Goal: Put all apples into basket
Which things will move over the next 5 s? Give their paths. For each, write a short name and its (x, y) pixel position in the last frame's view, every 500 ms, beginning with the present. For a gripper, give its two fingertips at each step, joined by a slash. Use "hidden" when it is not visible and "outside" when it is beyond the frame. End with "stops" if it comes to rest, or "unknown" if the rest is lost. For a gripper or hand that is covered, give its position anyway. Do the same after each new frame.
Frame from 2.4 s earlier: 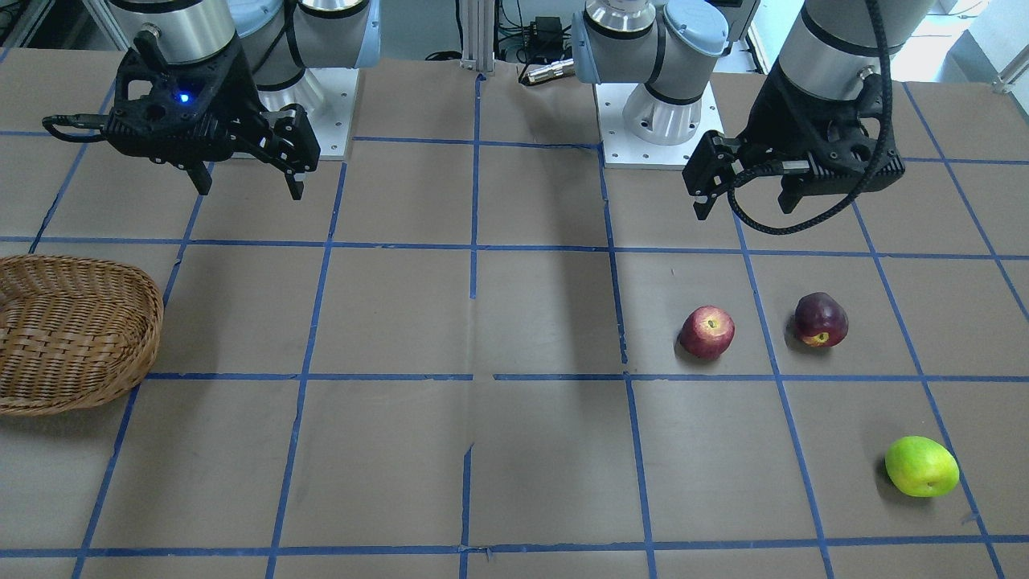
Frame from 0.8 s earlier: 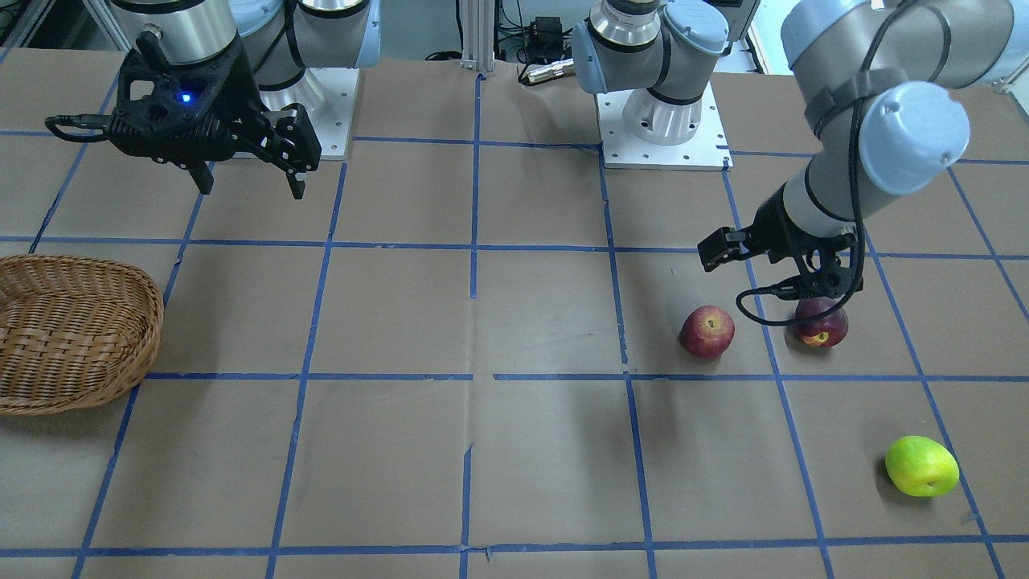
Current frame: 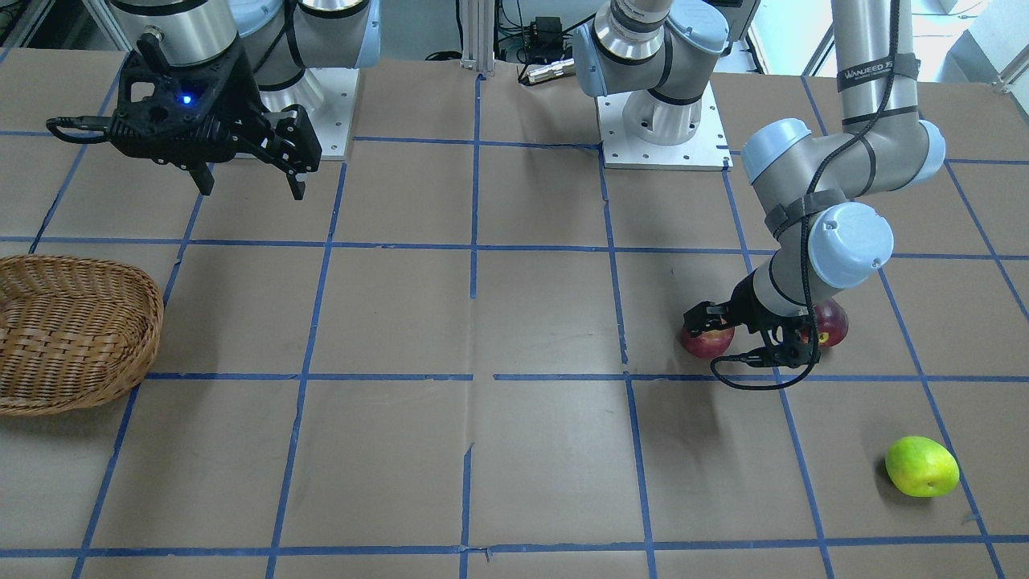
red apple: (706, 331) (707, 333) (676, 337) (580, 346) (483, 354) (463, 359) (459, 362) (457, 365) (457, 365) (457, 365) (393, 367)
dark purple apple: (820, 320) (820, 320) (820, 320) (820, 320) (820, 320) (820, 320) (820, 320) (820, 321) (820, 323) (820, 325) (762, 338)
robot's left gripper: (745, 328)/(692, 331) (728, 331)/(679, 333) (710, 340)/(668, 344) (560, 343)/(517, 351) (486, 348)/(443, 356) (528, 371)/(468, 383) (719, 362)/(653, 368) (854, 333)/(791, 326) (867, 323)/(817, 308) (835, 329)/(787, 315) (838, 341)/(794, 328)
robot's right gripper: (299, 195)/(216, 190) (299, 195)/(216, 191) (299, 195)/(216, 191) (299, 195)/(217, 191) (299, 195)/(217, 191) (298, 198)/(216, 193) (320, 256)/(249, 249) (448, 355)/(383, 346) (481, 358)/(422, 353) (484, 364)/(428, 360) (482, 376)/(434, 373)

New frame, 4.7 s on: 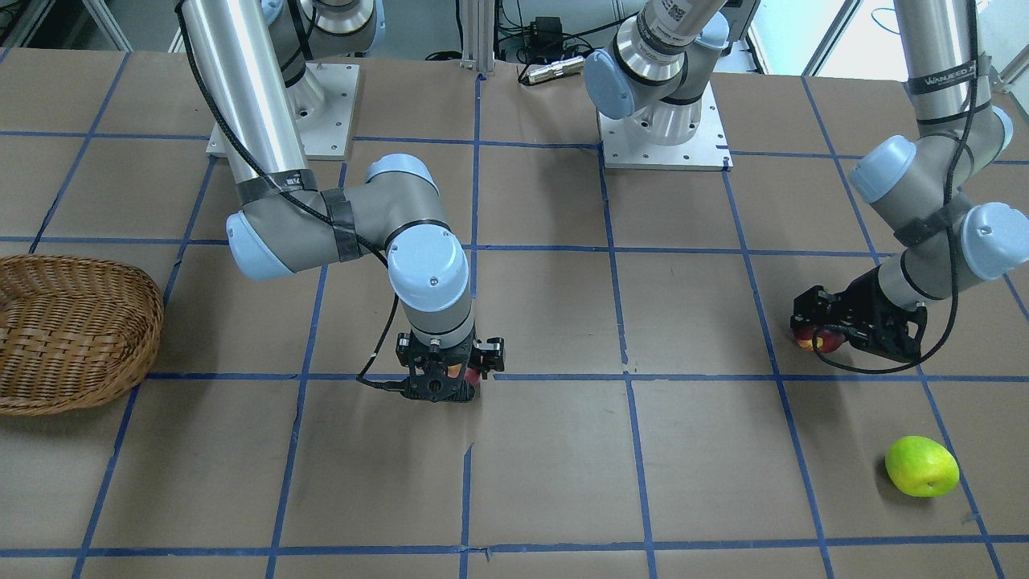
red apple: (457, 365) (338, 369) (218, 372) hidden hidden hidden hidden hidden (3, 335) stops
dark purple apple: (820, 326) (711, 349) (602, 371) (538, 380) (486, 384) (448, 388) stops
robot's left gripper: (837, 337)/(792, 323) (810, 354)/(765, 343) (637, 377)/(590, 377) (522, 375)/(473, 376) (510, 390)/(453, 392) (593, 405)/(533, 405) (804, 409)/(743, 403) (969, 449)/(896, 431) (976, 467)/(911, 448) (949, 474)/(890, 458) (944, 478)/(891, 464)
robot's right gripper: (485, 371)/(431, 368) (471, 378)/(423, 376) (286, 381)/(229, 383) (108, 343)/(47, 348) (18, 338)/outside outside (14, 323)/outside (158, 330)/(84, 343) (351, 352)/(283, 349) (444, 371)/(384, 364) (476, 376)/(418, 374)

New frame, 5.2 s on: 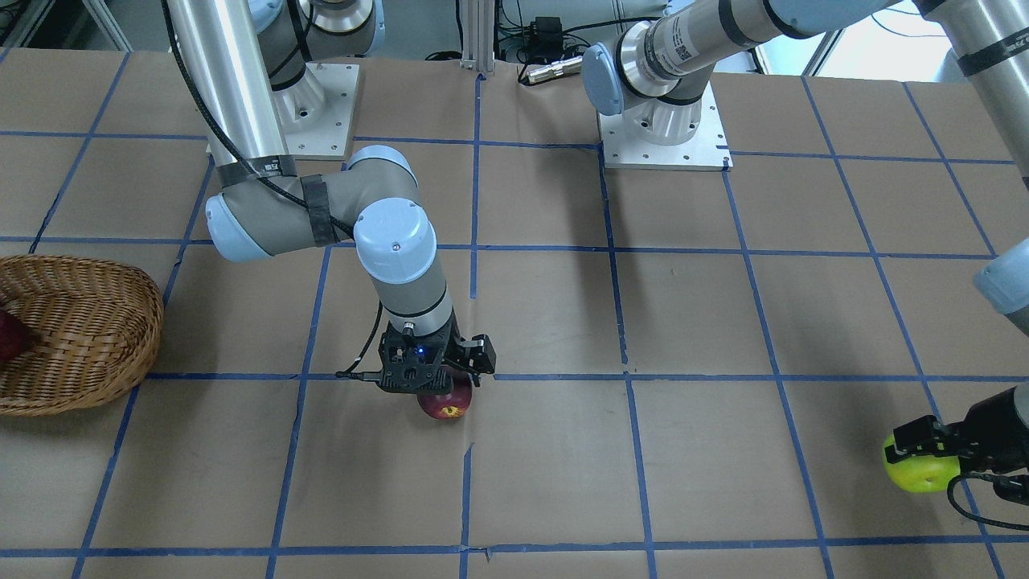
dark purple apple: (444, 394) (436, 394) (387, 385) (254, 359) (120, 332) (57, 323) (52, 328) (47, 333) stops
green apple: (921, 463) (817, 430) (717, 406) (625, 402) (533, 397) (491, 395) stops
robot's left gripper: (942, 472)/(890, 459) (868, 437)/(822, 431) (707, 411)/(661, 413) (570, 412)/(518, 414) (519, 396)/(465, 395) (526, 385)/(468, 387) (588, 364)/(523, 368) (738, 259)/(664, 249) (781, 200)/(704, 198) (786, 214)/(711, 219) (782, 219)/(708, 224)
robot's right gripper: (477, 379)/(419, 377) (474, 388)/(419, 387) (437, 382)/(382, 379) (300, 352)/(240, 349) (155, 321)/(92, 323) (63, 318)/outside (54, 321)/outside (160, 327)/(89, 339) (358, 352)/(293, 351) (483, 353)/(421, 356) (520, 368)/(461, 372)

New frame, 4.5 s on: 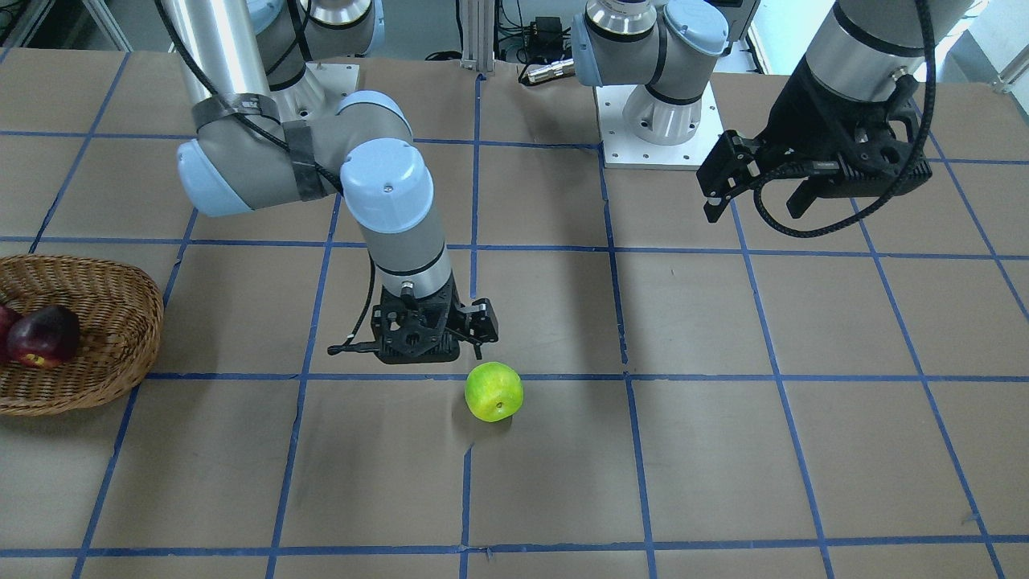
green apple: (494, 391) (494, 392) (494, 394) (468, 391) (390, 381) (239, 360) (88, 339) (87, 346) (98, 352) stops
robot's left gripper: (787, 213)/(712, 217) (782, 219)/(708, 224) (780, 219)/(706, 225) (772, 219)/(698, 225) (772, 218)/(698, 225) (770, 217)/(696, 224) (763, 216)/(689, 226) (758, 217)/(685, 226) (759, 213)/(685, 220) (756, 206)/(680, 209) (756, 202)/(679, 201)
robot's right gripper: (476, 354)/(413, 357) (519, 365)/(460, 369) (522, 387)/(466, 391) (518, 389)/(464, 393) (399, 376)/(338, 378) (219, 342)/(151, 349) (113, 329)/(47, 339) (104, 323)/(34, 336) (90, 258)/(16, 275) (139, 177)/(65, 185) (278, 178)/(200, 176)

